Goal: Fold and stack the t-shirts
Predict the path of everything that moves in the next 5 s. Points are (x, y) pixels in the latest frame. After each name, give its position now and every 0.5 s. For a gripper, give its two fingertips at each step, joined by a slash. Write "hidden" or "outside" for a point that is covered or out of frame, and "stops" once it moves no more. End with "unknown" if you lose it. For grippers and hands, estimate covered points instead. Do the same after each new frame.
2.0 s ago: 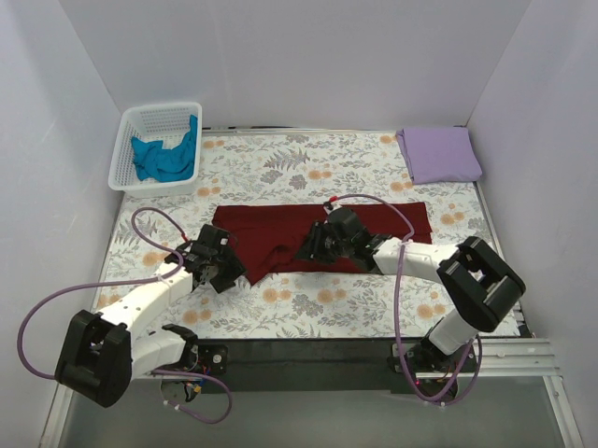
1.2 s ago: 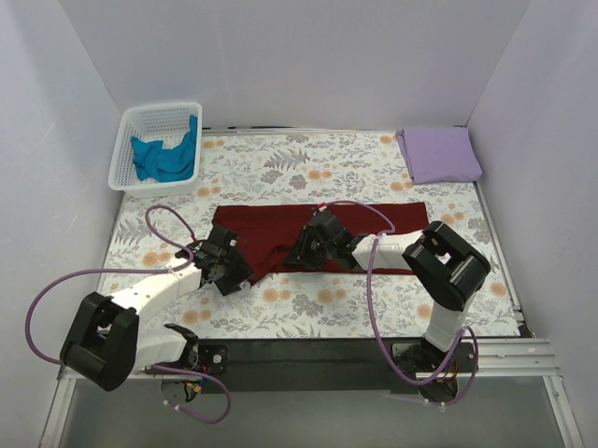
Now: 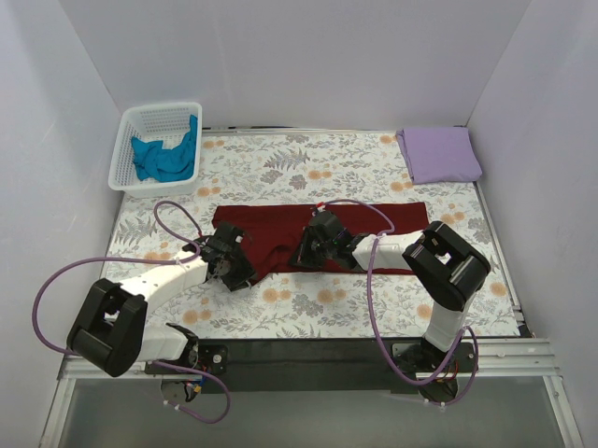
robot's left gripper: (248, 285)/(256, 278) (250, 283)/(251, 282) (245, 280)/(246, 279) (244, 277)/(246, 276) (245, 254)/(247, 253) (236, 244)/(238, 243) (234, 240)/(239, 237) (224, 227)/(242, 217) (232, 248)/(248, 240) (221, 267)/(232, 258) (214, 270)/(223, 261)
robot's right gripper: (289, 261)/(289, 261) (288, 263)/(288, 263) (294, 254)/(294, 254) (299, 260)/(299, 260) (296, 242)/(296, 242) (297, 237)/(297, 237) (296, 230)/(296, 230) (297, 217)/(303, 216) (279, 236)/(284, 234) (353, 247)/(360, 246) (374, 259)/(382, 260)

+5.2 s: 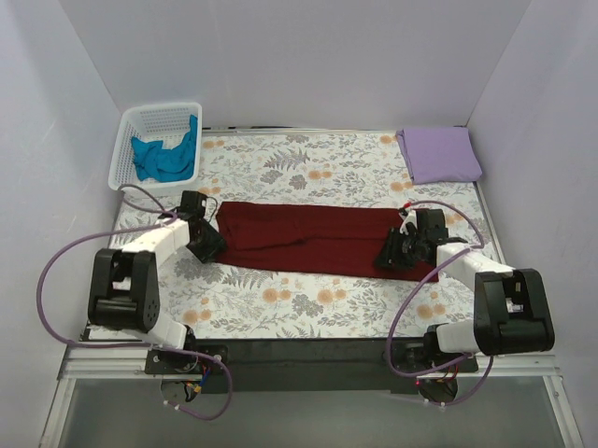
dark red t-shirt: (324, 241) (326, 246) (328, 249) (329, 242) (322, 239) (319, 240) (310, 248) (303, 254) stops
robot's left gripper: (215, 259)/(223, 250) (216, 216)/(228, 205) (252, 231)/(264, 223) (249, 214)/(259, 206) (256, 182)/(270, 175) (252, 168)/(268, 160) (233, 234)/(250, 228) (237, 237)/(253, 232) (319, 256)/(334, 255) (329, 285)/(340, 282) (330, 288)/(341, 286)
robot's right gripper: (374, 264)/(381, 265) (366, 273)/(373, 274) (348, 280)/(355, 278) (333, 281)/(340, 279) (279, 276)/(285, 274) (328, 252)/(334, 251) (322, 300)/(328, 299) (298, 257)/(303, 256) (314, 211)/(318, 213) (318, 218)/(321, 220) (310, 211)/(312, 214)

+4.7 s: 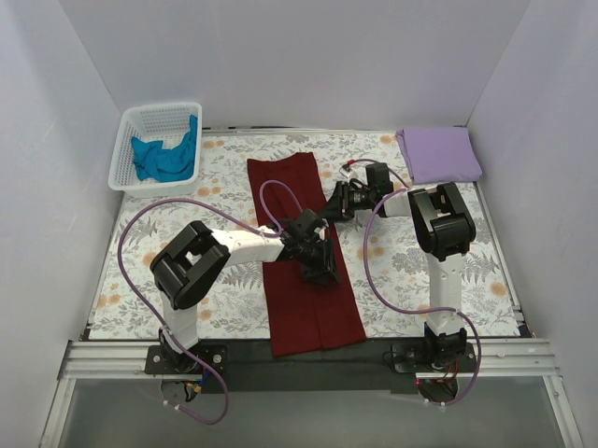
dark red t-shirt: (304, 255) (304, 255) (304, 253) (305, 254) (305, 254) (305, 251) (300, 235) stops
robot's left gripper: (329, 286)/(340, 283) (330, 289)/(341, 286) (331, 288)/(342, 285) (317, 267)/(332, 263) (263, 225)/(274, 220) (266, 208)/(276, 204) (267, 191)/(279, 186) (247, 222)/(269, 214) (235, 303)/(261, 295) (239, 312)/(264, 305) (244, 317)/(266, 311)
robot's right gripper: (315, 216)/(318, 218) (310, 206)/(312, 209) (315, 189)/(318, 192) (339, 189)/(343, 191) (339, 265)/(345, 264) (341, 275)/(348, 273) (335, 254)/(342, 252) (339, 285)/(349, 282) (336, 314)/(346, 311) (338, 316)/(346, 313) (341, 316)/(341, 316)

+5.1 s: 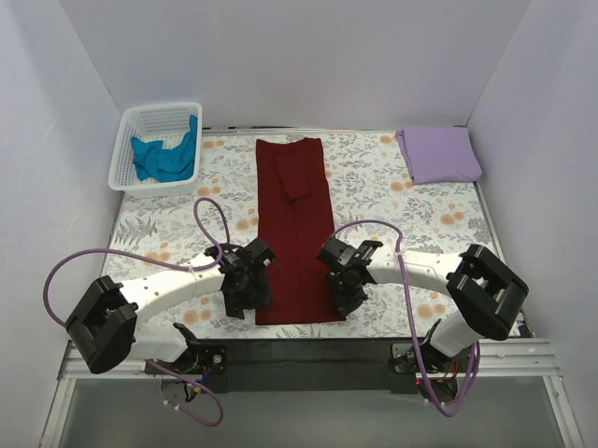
dark red t-shirt: (298, 232) (298, 232) (298, 234) (297, 241) (295, 228) (294, 216) stops
robot's left gripper: (244, 317)/(266, 311) (250, 323)/(264, 319) (258, 323)/(265, 321) (263, 342)/(266, 342) (267, 283)/(270, 282) (260, 230)/(262, 229) (257, 220)/(260, 219) (253, 225)/(263, 221) (268, 227)/(281, 223) (273, 269)/(281, 267) (268, 276)/(277, 274)
robot's right gripper: (341, 316)/(341, 316) (341, 316)/(341, 316) (341, 316)/(341, 316) (345, 333)/(345, 333) (335, 274)/(335, 274) (334, 221)/(334, 221) (333, 211)/(333, 211) (330, 214)/(332, 214) (324, 210)/(328, 208) (304, 232)/(306, 232) (307, 188)/(311, 187)

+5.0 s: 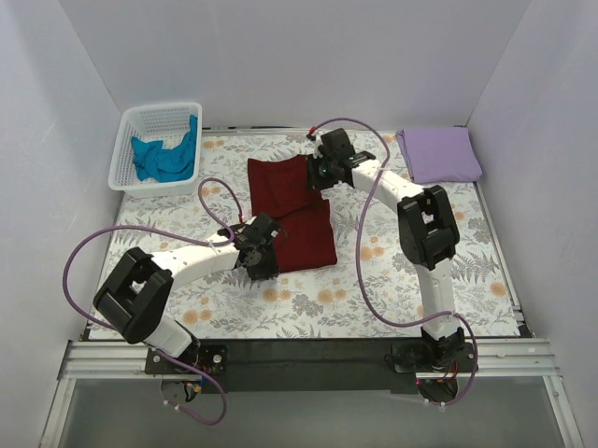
robot's left gripper: (268, 277)/(276, 275) (272, 245)/(279, 243) (273, 225)/(277, 223) (263, 197)/(268, 195) (263, 234)/(270, 229) (262, 259)/(265, 256) (250, 258)/(255, 253) (248, 259)/(254, 253) (268, 257)/(272, 253) (265, 266)/(266, 263) (265, 213)/(267, 210)
robot's right gripper: (305, 189)/(308, 189) (309, 242)/(313, 242) (317, 251)/(320, 250) (319, 255)/(322, 255) (306, 250)/(309, 251) (316, 257)/(318, 259) (285, 252)/(287, 253) (278, 263)/(280, 264) (306, 250)/(307, 251) (323, 261)/(324, 263) (312, 200)/(313, 202)

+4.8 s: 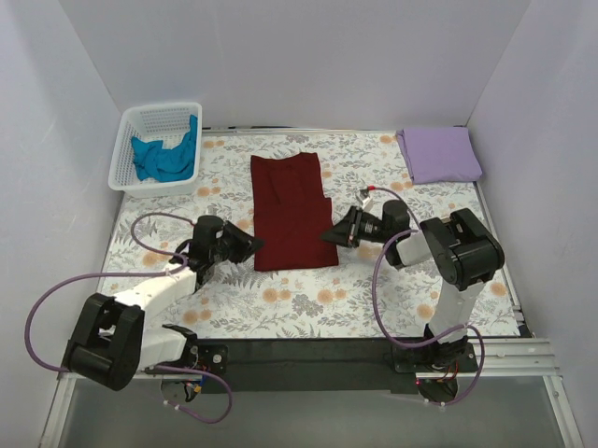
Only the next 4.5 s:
robot's left gripper: (262, 244)/(264, 241) (265, 216)/(267, 213) (262, 218)/(265, 214) (253, 224)/(269, 214) (242, 260)/(270, 250) (244, 265)/(269, 257) (244, 266)/(270, 258) (244, 270)/(270, 262) (251, 267)/(269, 263) (253, 269)/(267, 265)
robot's right gripper: (320, 235)/(321, 237) (314, 203)/(315, 204) (321, 208)/(323, 210) (333, 219)/(338, 220) (331, 264)/(342, 262) (329, 260)/(340, 257) (328, 262)/(339, 259) (330, 261)/(331, 261) stops

